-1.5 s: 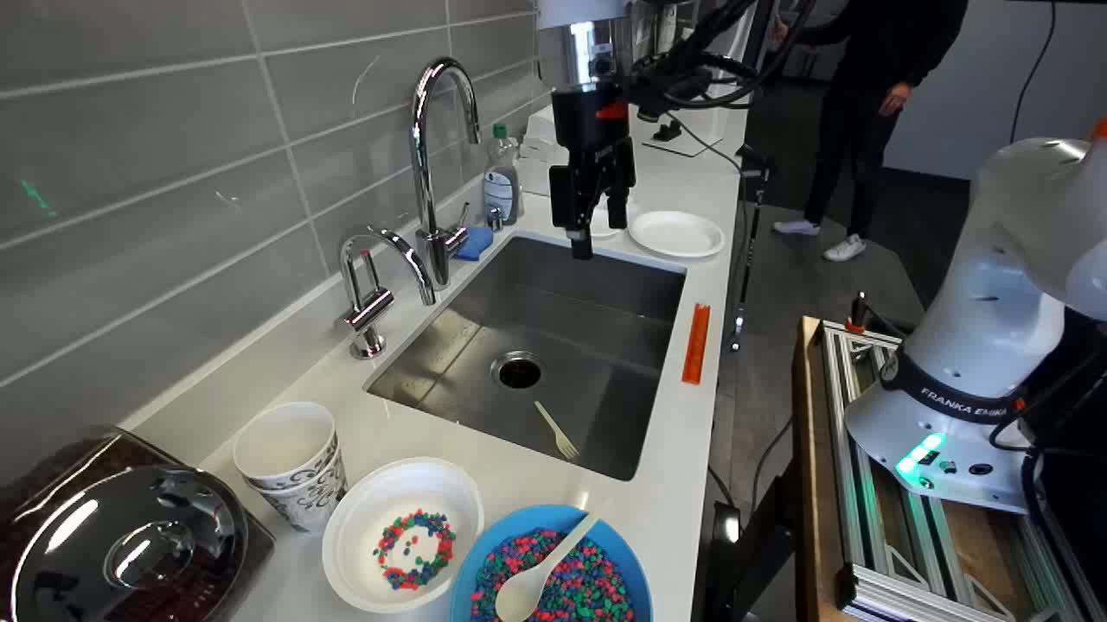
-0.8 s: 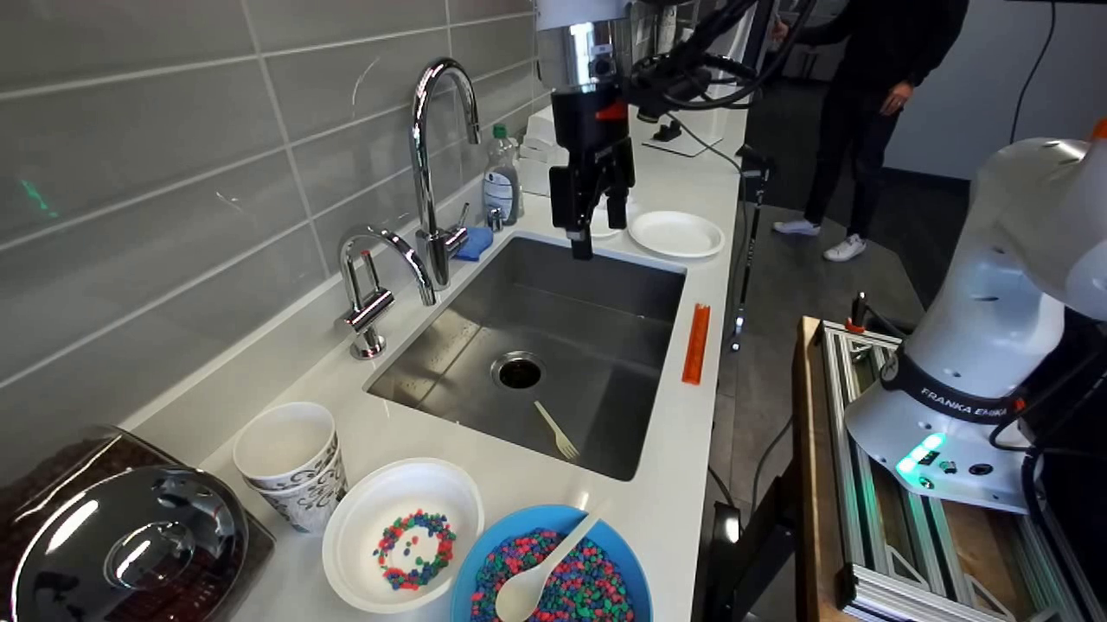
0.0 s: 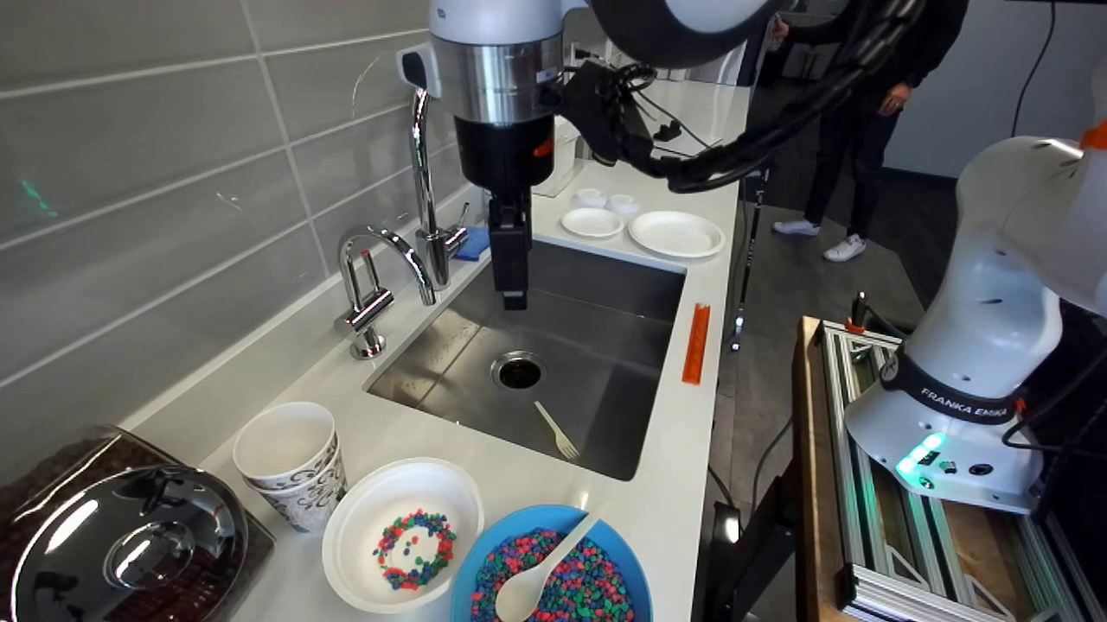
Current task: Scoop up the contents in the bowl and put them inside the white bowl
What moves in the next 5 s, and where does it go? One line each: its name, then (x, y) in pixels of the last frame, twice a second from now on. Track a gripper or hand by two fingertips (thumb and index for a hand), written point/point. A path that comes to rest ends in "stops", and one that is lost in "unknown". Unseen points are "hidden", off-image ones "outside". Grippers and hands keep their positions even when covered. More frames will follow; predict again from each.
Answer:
human hand on the left: (778, 21)/(771, 29) outside outside outside (780, 21)/(773, 30) (782, 27)/(775, 36) (783, 33)/(776, 42) (830, 35)/(824, 43) (880, 41)/(874, 50) outside outside
human hand on the right: (886, 100)/(880, 112) outside outside outside (892, 94)/(887, 106) (891, 90)/(886, 101) (889, 86)/(884, 96) (902, 64)/(895, 72) (938, 43)/(931, 50) outside outside
gripper: (516, 246)/(516, 303) (454, 305)/(482, 375) (452, 306)/(481, 375) (450, 369)/(513, 437) (483, 427)/(561, 481) (496, 465)/(580, 507) (526, 506)/(613, 555) (531, 516)/(618, 567) (531, 520)/(617, 571) (536, 527)/(619, 577) (532, 527)/(608, 577)

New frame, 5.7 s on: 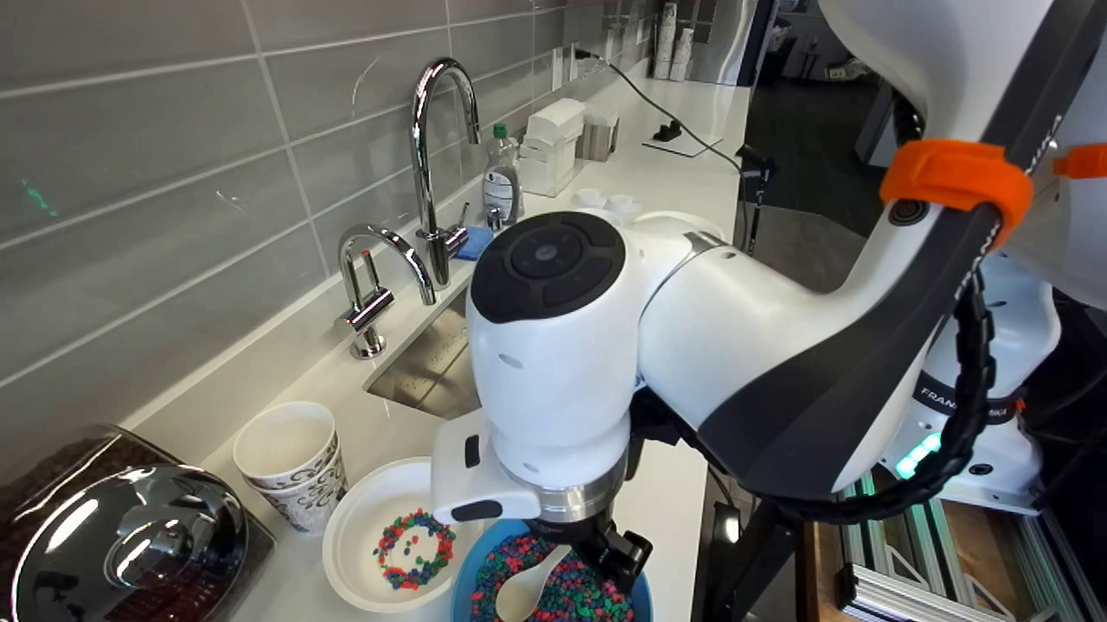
white plastic spoon: (545, 568) (542, 572) (540, 577) (564, 557) (595, 505) (600, 484) (594, 497) (593, 525) (592, 539) hidden hidden
gripper: (541, 529)/(599, 571) (554, 539)/(577, 556) (552, 544)/(563, 552) (576, 523)/(587, 530) (613, 461)/(624, 469) (619, 434)/(631, 442) (609, 455)/(621, 462) (607, 477)/(619, 483) (593, 491)/(605, 497) (584, 485)/(596, 491) (575, 486)/(586, 492)

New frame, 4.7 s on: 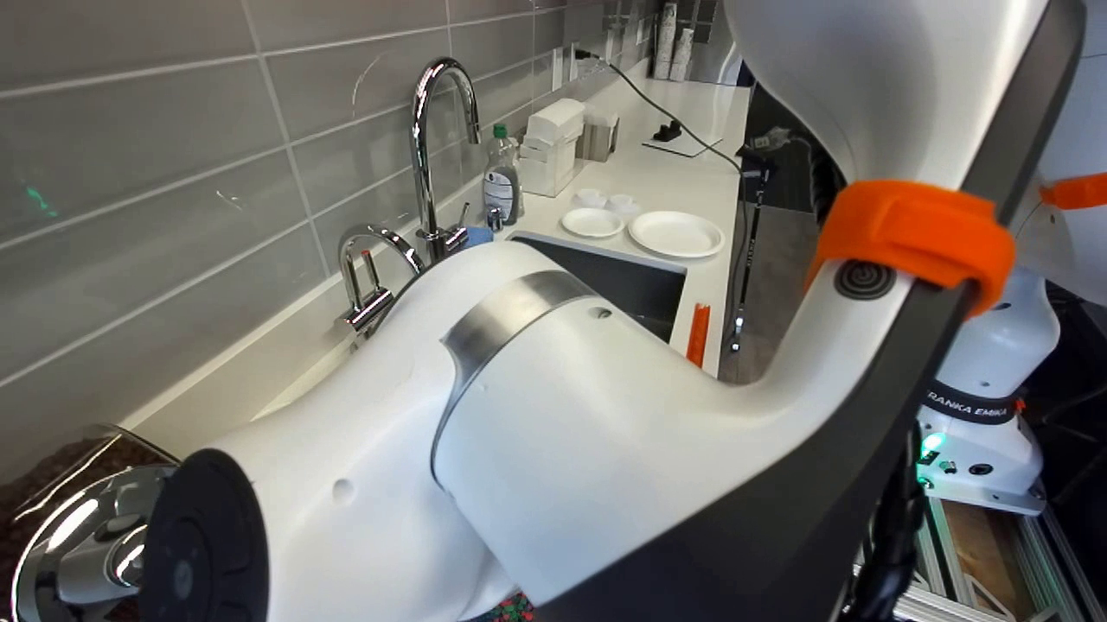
gripper: (583, 483)/(594, 489) (572, 488)/(583, 494) (563, 498)/(573, 505) (551, 509)/(562, 516) (542, 521)/(553, 528) (529, 532)/(538, 540) (526, 532)/(536, 540) (525, 531)/(535, 539) (527, 521)/(536, 530) stops

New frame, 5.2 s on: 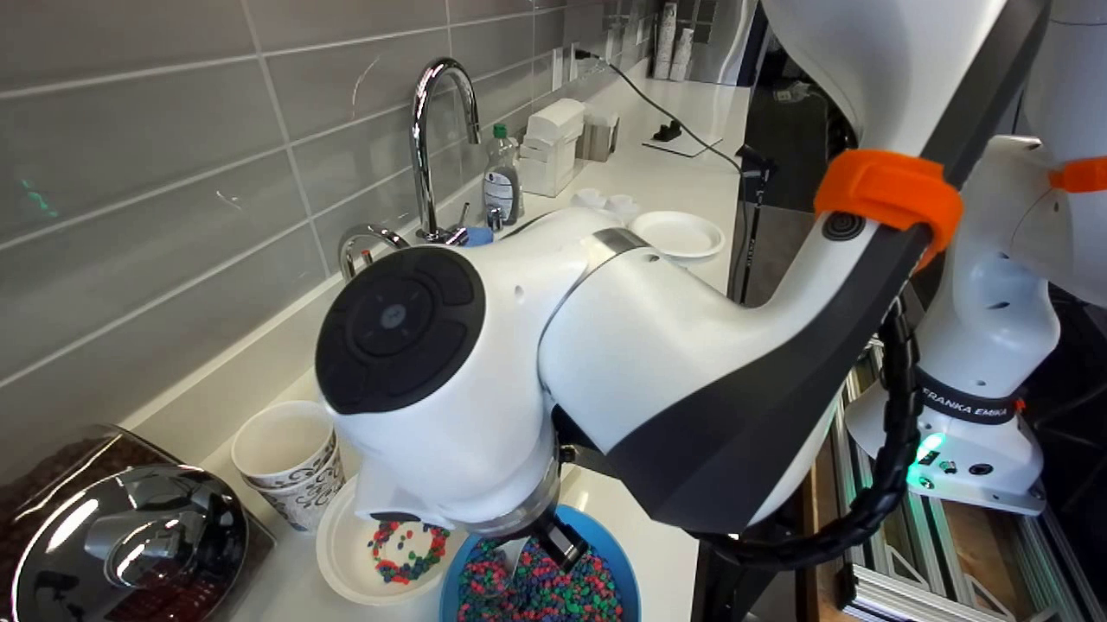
white plastic spoon: (510, 555) (513, 550) (515, 549) (514, 551) (507, 543) (486, 504) (449, 474) (412, 444) (371, 422) (326, 410) (316, 397)
gripper: (530, 513)/(538, 522) (534, 505)/(543, 514) (535, 510)/(544, 519) (533, 513)/(543, 522) (527, 505)/(536, 515) (508, 468)/(517, 478) (476, 433)/(485, 442) (442, 406)/(451, 416) (405, 387)/(414, 396) (363, 377)/(371, 386) (351, 369)/(358, 378)

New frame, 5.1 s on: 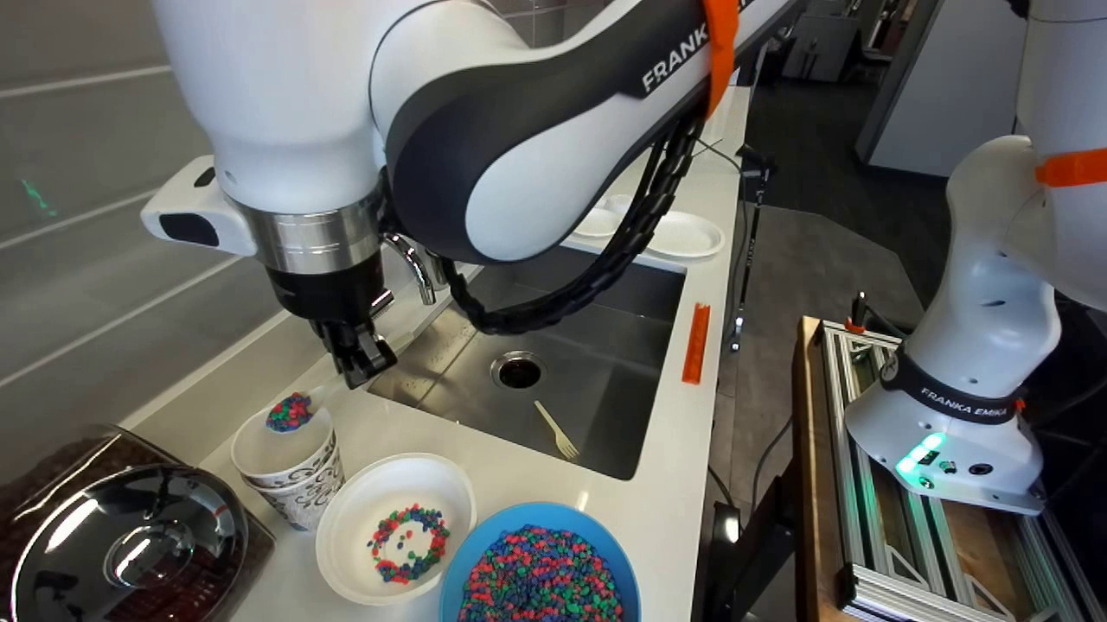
gripper: (351, 368)/(358, 377) (355, 362)/(363, 371) (355, 357)/(363, 366) (353, 348)/(361, 356) (342, 346)/(351, 354) (337, 341)/(346, 350) (335, 339)/(344, 347) (331, 335)/(340, 343) (326, 330)/(335, 338) (318, 326)/(329, 334) (311, 315)/(322, 323)

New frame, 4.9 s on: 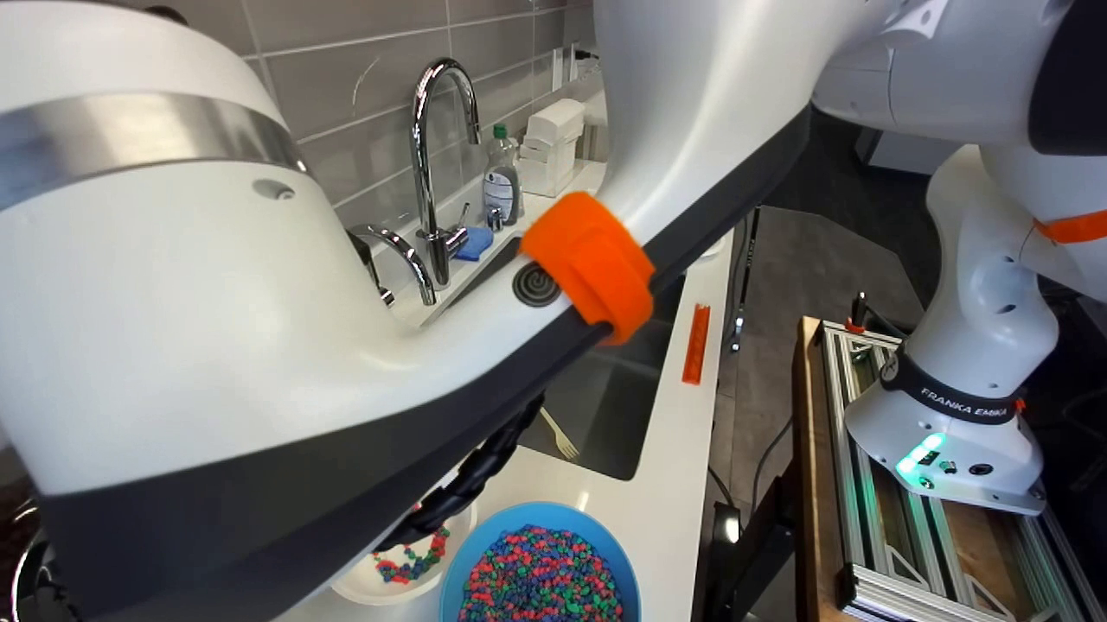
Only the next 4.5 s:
white plastic spoon: hidden hidden hidden hidden hidden hidden (396, 479) (452, 501) (509, 523) (553, 541)
gripper: (311, 317)/(322, 325) (307, 308)/(319, 316) (296, 307)/(308, 314) (294, 305)/(307, 313) (305, 317)/(317, 325) (338, 360)/(350, 368) (422, 427)/(434, 434) (494, 480)/(505, 487) (550, 494)/(560, 500) (566, 498)/(577, 504)

